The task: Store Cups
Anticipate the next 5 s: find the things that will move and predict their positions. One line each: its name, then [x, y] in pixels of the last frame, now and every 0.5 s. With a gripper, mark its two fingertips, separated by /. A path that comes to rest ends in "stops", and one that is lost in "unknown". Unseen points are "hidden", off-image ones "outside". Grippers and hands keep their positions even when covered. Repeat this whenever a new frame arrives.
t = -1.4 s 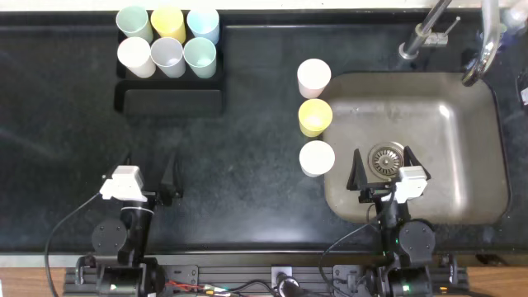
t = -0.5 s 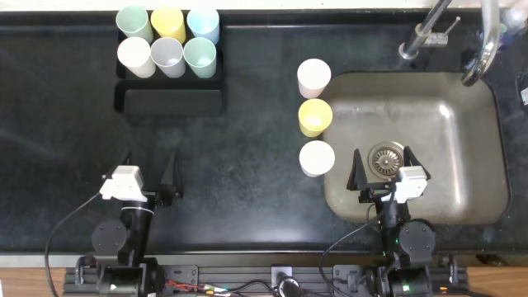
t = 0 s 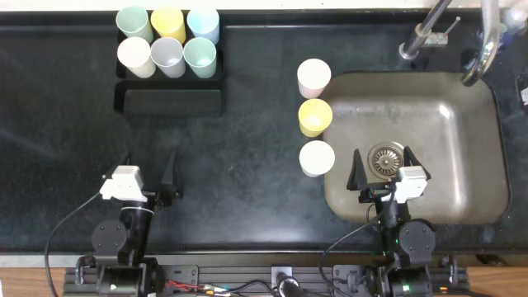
pink cup: [314, 78] [314, 78] [314, 78] [314, 78] [314, 78] [314, 78] [314, 78] [314, 78] [314, 78] [305, 66] [244, 41]
left gripper: [129, 151]/[174, 151] [123, 127]/[171, 128] [117, 102]/[169, 105] [129, 79]/[182, 85] [216, 63]/[260, 76] [273, 55]/[309, 73] [285, 60]/[310, 73] [294, 66]/[305, 72] [296, 67]/[301, 70] [288, 58]/[293, 61] [222, 36]/[227, 38]

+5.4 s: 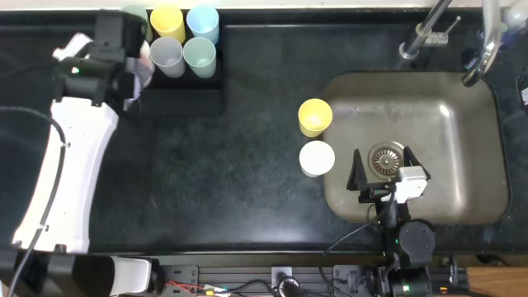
pink cup: [132, 68] [125, 83] [128, 85] [132, 88] [135, 90] [135, 90] [135, 90] [135, 90] [135, 90] hidden hidden
yellow cup: [315, 117] [315, 117] [315, 117] [315, 117] [315, 117] [315, 117] [315, 117] [315, 117] [315, 113] [214, 55] [171, 73]
left gripper: [110, 62]/[116, 63] [105, 77]/[111, 78] [109, 77]/[121, 80] [112, 77]/[131, 82] [130, 78]/[154, 85] [201, 81]/[229, 94] [271, 84]/[303, 103] [293, 103]/[306, 113] [300, 102]/[305, 106] [194, 49]/[199, 51] [151, 68]/[157, 70]

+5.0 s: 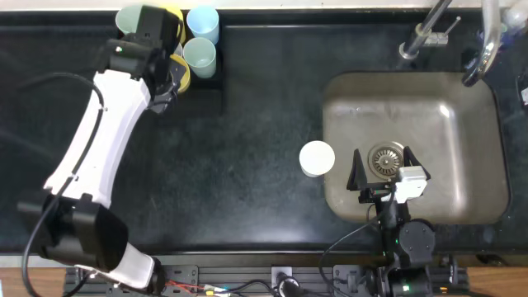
yellow cup: [171, 73] [167, 86] stops
left gripper: [151, 68]/[157, 70] [148, 79]/[154, 81] [148, 83]/[153, 85] [145, 83]/[158, 87] [132, 74]/[157, 81] [106, 66]/[146, 72] [54, 79]/[111, 70] [69, 117]/[124, 109] [98, 146]/[147, 143] [120, 152]/[163, 151] [124, 150]/[167, 149]

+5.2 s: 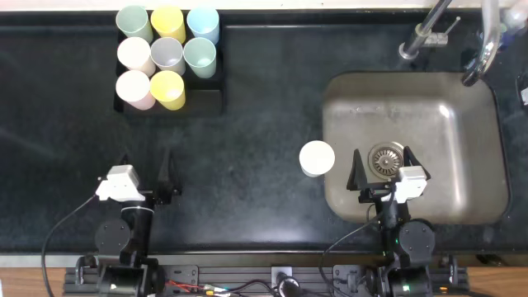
white cup: [317, 158] [317, 158] [317, 158] [317, 158] [317, 158] [317, 158] [317, 158] [302, 147] [249, 70] [211, 79] [201, 85]
right gripper: [356, 149]/[407, 147] [356, 149]/[407, 147] [355, 150]/[404, 147] [362, 140]/[408, 130] [343, 154]/[385, 147] [324, 159]/[352, 151] [329, 154]/[335, 153] [316, 144]/[322, 142] [265, 70]/[271, 68] [222, 76]/[228, 73] [211, 83]/[217, 80]

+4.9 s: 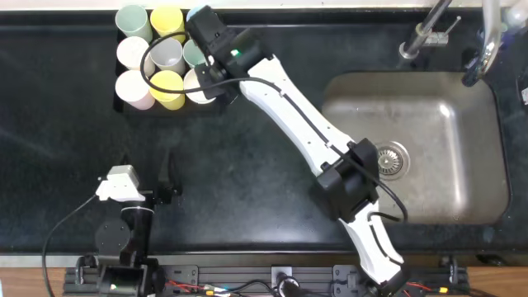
right gripper: [211, 83]/[217, 80] [211, 84]/[217, 81] [210, 87]/[219, 82] [227, 77]/[247, 71] [256, 59]/[290, 51] [323, 84]/[365, 71] [366, 134]/[418, 126] [365, 144]/[420, 142] [359, 146]/[410, 144] [356, 148]/[406, 147] [356, 148]/[406, 147]

